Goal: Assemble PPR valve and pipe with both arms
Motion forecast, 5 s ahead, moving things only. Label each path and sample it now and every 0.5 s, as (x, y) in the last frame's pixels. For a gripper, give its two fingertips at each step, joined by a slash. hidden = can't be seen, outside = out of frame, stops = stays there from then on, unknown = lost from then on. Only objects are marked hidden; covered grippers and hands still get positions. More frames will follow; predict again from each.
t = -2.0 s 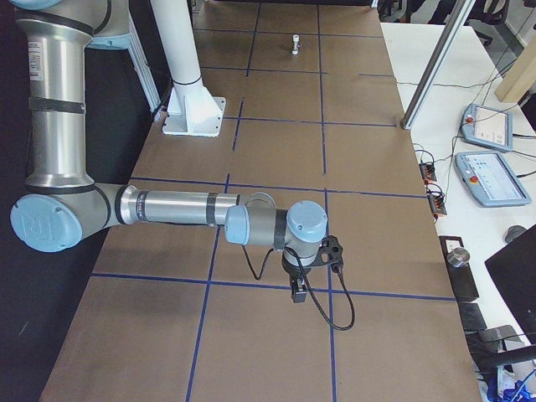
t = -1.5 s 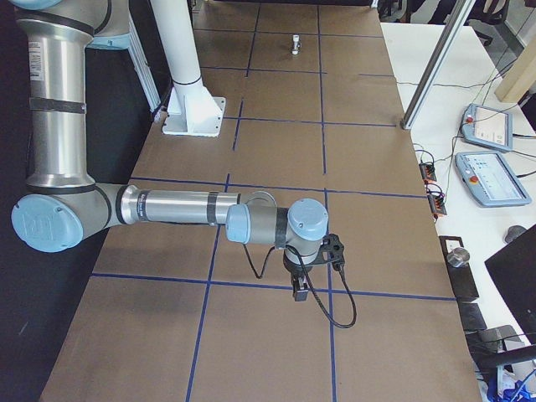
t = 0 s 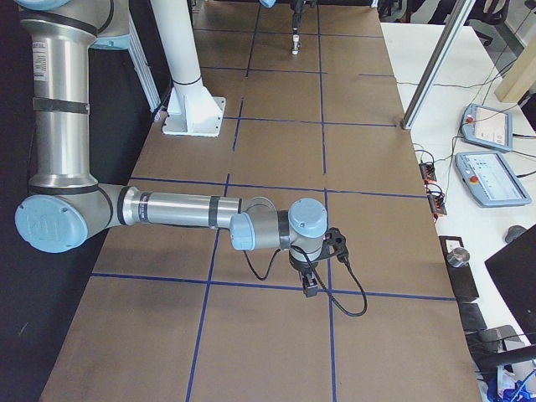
white PPR valve: (296, 44) (296, 44) (296, 44) (296, 44) (296, 44) (296, 50) (299, 65) (301, 80) (301, 94) (293, 103) (285, 112)
robot's left gripper: (298, 27)/(295, 34) (295, 34)/(292, 42) (295, 35)/(292, 43) (296, 37)/(293, 45) (296, 40)/(294, 45) (298, 41)/(296, 44) (309, 43)/(307, 47) (308, 63)/(308, 68) (301, 93)/(300, 99) (289, 107)/(288, 113) (287, 108)/(285, 114)

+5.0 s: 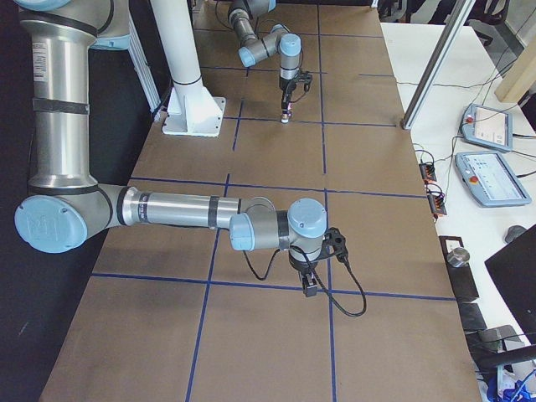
robot's left gripper: (287, 108)/(285, 114) (287, 107)/(285, 114) (291, 95)/(288, 106) (299, 67)/(296, 78) (312, 33)/(307, 41) outside/(299, 7) outside stops
robot's right gripper: (298, 262)/(307, 290) (298, 262)/(307, 290) (298, 262)/(307, 290) (298, 261)/(307, 289) (300, 257)/(310, 284) (306, 243)/(316, 270) (306, 223)/(317, 247) (293, 219)/(302, 240) (288, 213)/(296, 234) (285, 219)/(293, 237) (285, 220)/(292, 235)

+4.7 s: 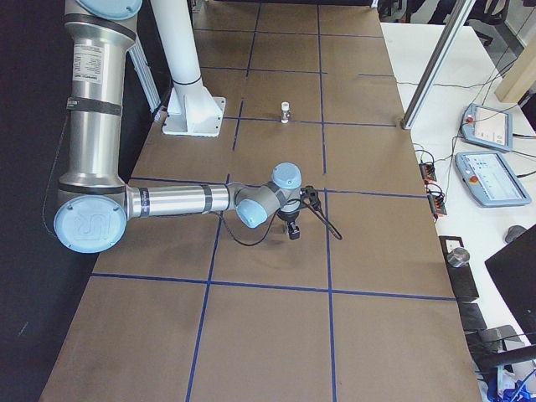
small metal pipe fitting: (287, 227) (288, 227) (293, 206) (301, 175) (308, 144) (299, 119) (291, 94) (288, 95) (286, 97) stops
robot's right gripper: (285, 219)/(292, 237) (285, 221)/(291, 234) (286, 222)/(289, 228) (297, 189)/(299, 195) (307, 141)/(308, 146) (296, 105)/(296, 109) (290, 90)/(289, 94) (286, 92)/(286, 95) (284, 94)/(284, 97) stops

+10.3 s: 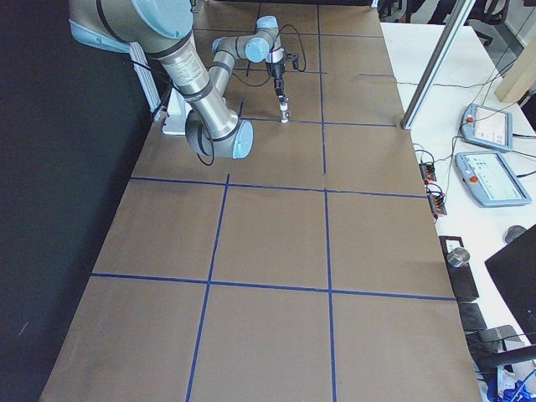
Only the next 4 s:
robot's right gripper: (282, 99)/(282, 102) (282, 98)/(282, 102) (282, 98)/(282, 103) (283, 92)/(282, 103) (300, 95)/(301, 106) (329, 131)/(336, 146) (328, 195)/(339, 217) (302, 244)/(308, 271) (291, 254)/(296, 282)

